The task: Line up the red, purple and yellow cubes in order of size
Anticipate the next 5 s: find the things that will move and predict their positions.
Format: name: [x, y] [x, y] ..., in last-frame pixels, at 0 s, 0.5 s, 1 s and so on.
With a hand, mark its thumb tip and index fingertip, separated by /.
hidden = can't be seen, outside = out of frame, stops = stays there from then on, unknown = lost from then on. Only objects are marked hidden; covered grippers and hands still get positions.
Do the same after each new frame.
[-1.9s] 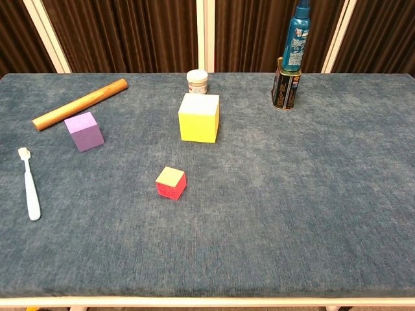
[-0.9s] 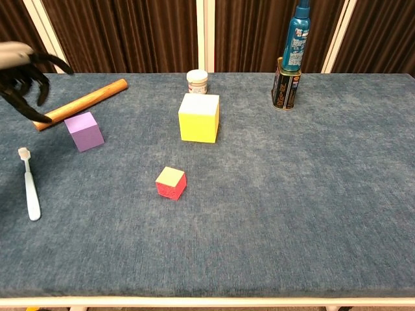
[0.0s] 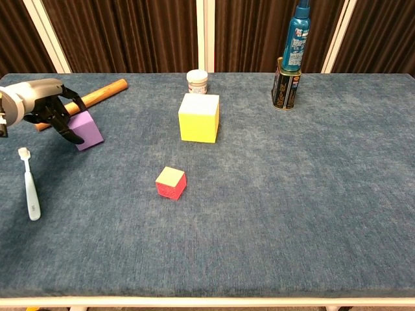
purple cube: [85, 130] [93, 122] [134, 102] [157, 115] [175, 117] [176, 121] [178, 124] [179, 124] [181, 124] [187, 124] [189, 124]
yellow cube: [199, 117] [199, 117] [199, 117] [199, 117] [209, 119] [211, 119] [211, 119] [211, 119] [212, 119] [217, 118] [219, 118]
five-fingered robot hand: [82, 142]/[85, 110] [92, 132]/[95, 101] [133, 112]/[139, 83] [159, 124]/[160, 97] [179, 125]/[179, 98] [180, 130]/[183, 103] [180, 128]/[186, 100] [169, 119]/[182, 78] [160, 123]/[177, 83] [168, 121]/[184, 80] [160, 124]/[181, 86]

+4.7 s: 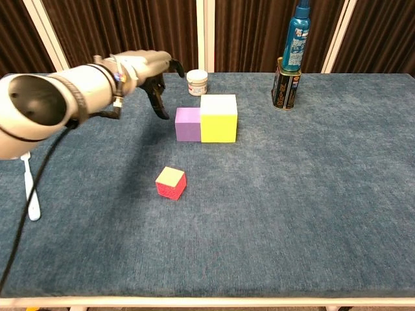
red cube: [171, 183] [171, 183] [171, 183] [171, 183] [171, 180] [145, 139] [143, 123] [150, 122] [157, 125] [163, 128] [163, 128]
five-fingered robot hand: [167, 118]/[182, 76] [155, 128]/[180, 92] [163, 172]/[188, 139] [171, 194]/[190, 167] [171, 189]/[184, 168] [147, 146]/[154, 128] [147, 127]/[150, 111] [155, 126]/[157, 111] [162, 128]/[163, 114] [165, 130]/[169, 116] [147, 120]/[157, 84]

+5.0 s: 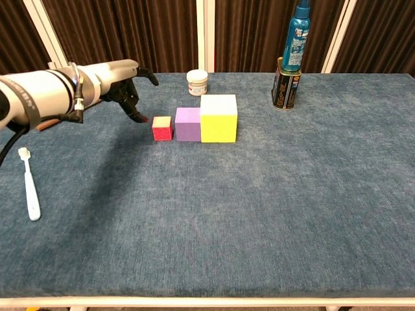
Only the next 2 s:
five-fingered robot hand: [147, 120]/[157, 84] [144, 132]/[156, 89] [154, 130]/[167, 87] [159, 129]/[173, 86] [153, 127]/[167, 79]

